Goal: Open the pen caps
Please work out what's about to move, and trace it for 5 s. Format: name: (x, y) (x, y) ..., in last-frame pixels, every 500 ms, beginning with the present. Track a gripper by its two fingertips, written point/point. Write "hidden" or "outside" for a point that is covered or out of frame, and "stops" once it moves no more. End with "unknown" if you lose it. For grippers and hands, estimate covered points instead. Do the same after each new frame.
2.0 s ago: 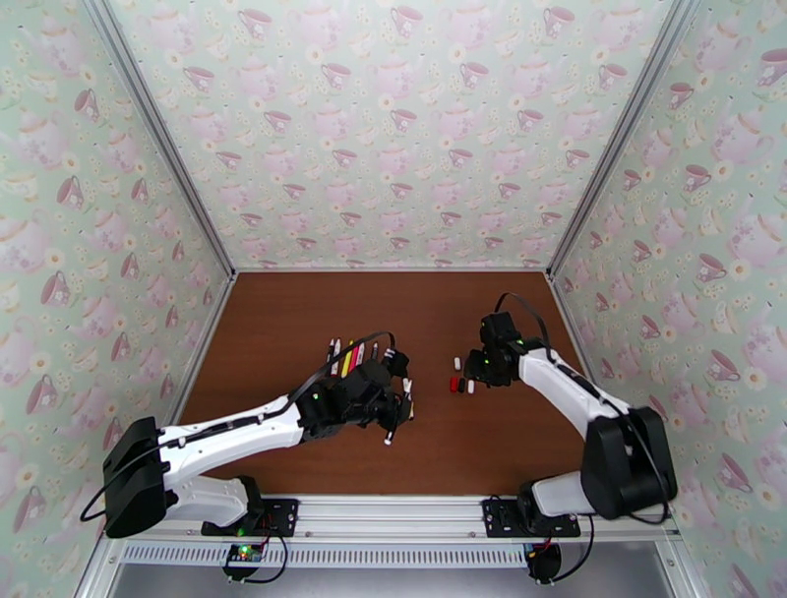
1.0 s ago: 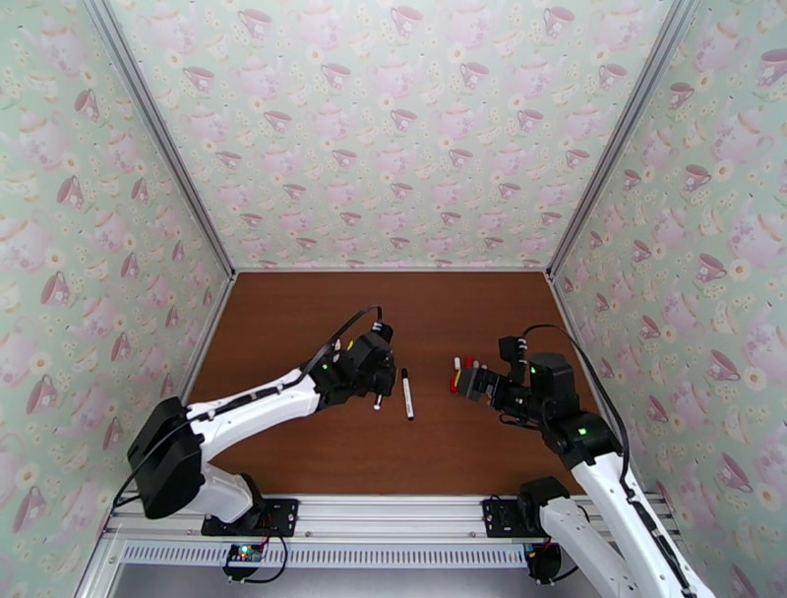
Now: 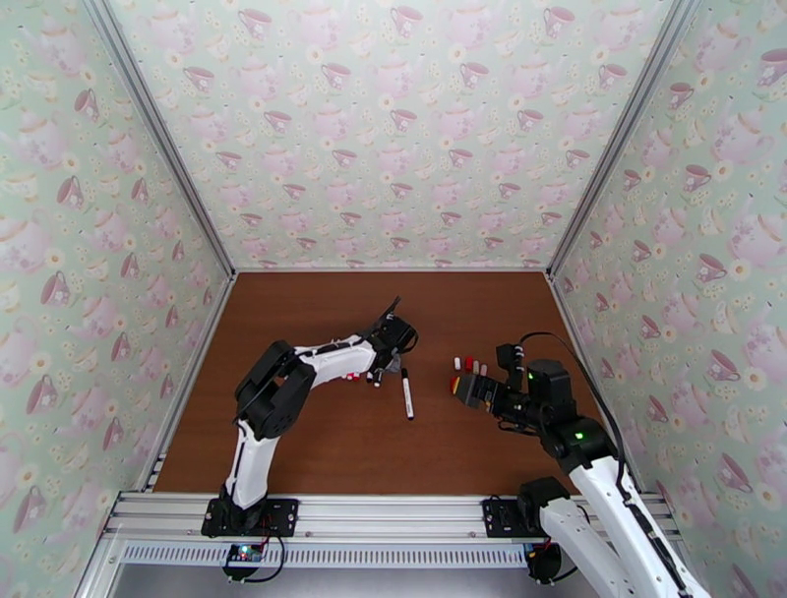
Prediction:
left gripper: (381, 365)/(392, 368) (381, 364)/(392, 367) (378, 364)/(395, 368) (381, 370)/(402, 373) (385, 377)/(408, 378) (389, 388)/(413, 388) (393, 394)/(416, 394) (396, 398)/(417, 398) (399, 399)/(413, 399) stops

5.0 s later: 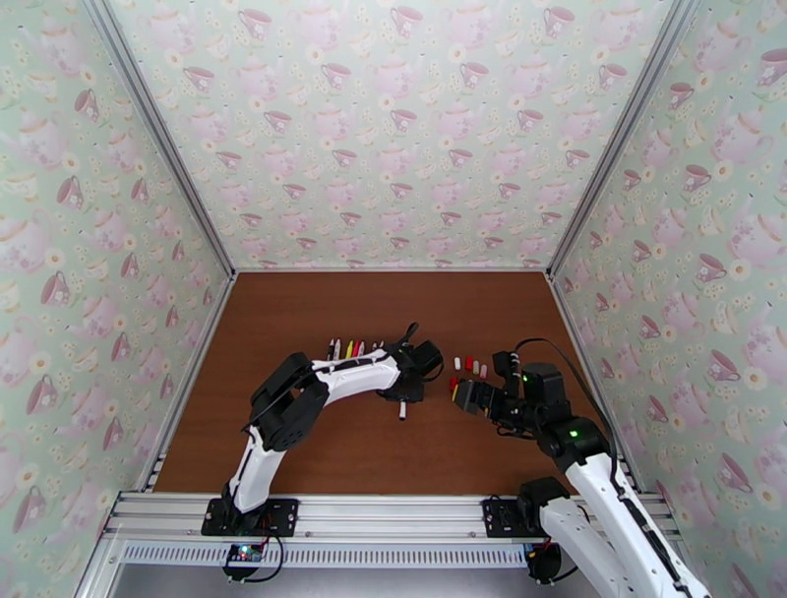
white marker: (403, 395) (405, 395) (416, 398) (422, 402) (426, 412) stops
black pen cap: hidden hidden (423, 373) (432, 377) (438, 387) (438, 386) (438, 385) (438, 385) (437, 384) (437, 384) hidden
left gripper: (398, 399)/(409, 400) (402, 397)/(412, 399) (413, 395)/(422, 399) (419, 400)/(427, 404) (421, 412)/(429, 416) (421, 409)/(430, 414) (422, 408)/(430, 413) (421, 407)/(432, 413) (421, 397)/(440, 407) (424, 402)/(438, 410) (431, 404)/(440, 410)
right gripper: (471, 410)/(454, 393) (477, 411)/(451, 389) (463, 406)/(442, 383) (451, 398)/(433, 378) (446, 393)/(432, 375) stops

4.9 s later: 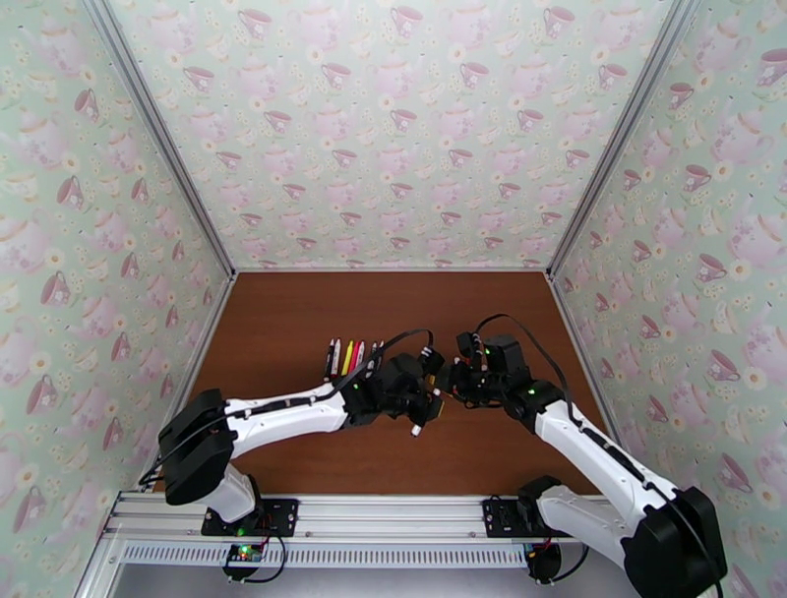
white marker: (429, 407) (429, 408) (432, 432) (414, 421) (409, 417) (408, 417) (407, 417) (408, 416) (408, 417) (406, 402) (403, 380)
left gripper: (430, 404)/(440, 410) (431, 406)/(441, 412) (437, 430)/(446, 436) (418, 418)/(428, 422) (413, 413)/(422, 417) (412, 413)/(422, 417) (411, 413)/(421, 417) (412, 413)/(421, 417) (412, 413)/(422, 417) (410, 398)/(420, 401) (407, 378)/(417, 380)
right gripper: (445, 394)/(434, 379) (445, 394)/(434, 379) (456, 379)/(446, 364) (471, 383)/(462, 372) (475, 386)/(466, 377) (477, 387)/(468, 379) (479, 387)/(471, 381) (480, 388)/(471, 381) (481, 388)/(470, 381) (481, 385)/(469, 374) (476, 381)/(462, 366)

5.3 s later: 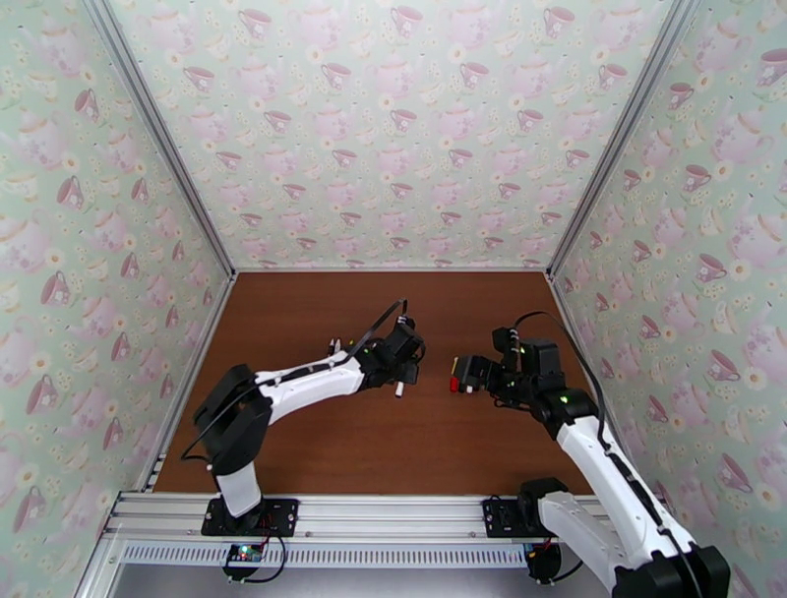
white marker: (403, 370) (391, 362) stops
left gripper: (405, 370)/(414, 373) (390, 363)/(401, 364) (387, 362)/(399, 364) (385, 362)/(397, 363) (380, 356)/(398, 357) (375, 349)/(399, 351) (353, 346)/(383, 347) (304, 348)/(342, 348) (256, 349)/(300, 348) (254, 344)/(302, 344) (251, 342)/(300, 342)
right gripper: (469, 381)/(454, 365) (480, 394)/(450, 372) (479, 395)/(449, 373) (478, 396)/(449, 374) (479, 394)/(449, 372) (479, 391)/(449, 370) (479, 383)/(459, 366) (478, 364)/(484, 358) (477, 346)/(509, 349) (482, 341)/(519, 345) (483, 338)/(526, 343)

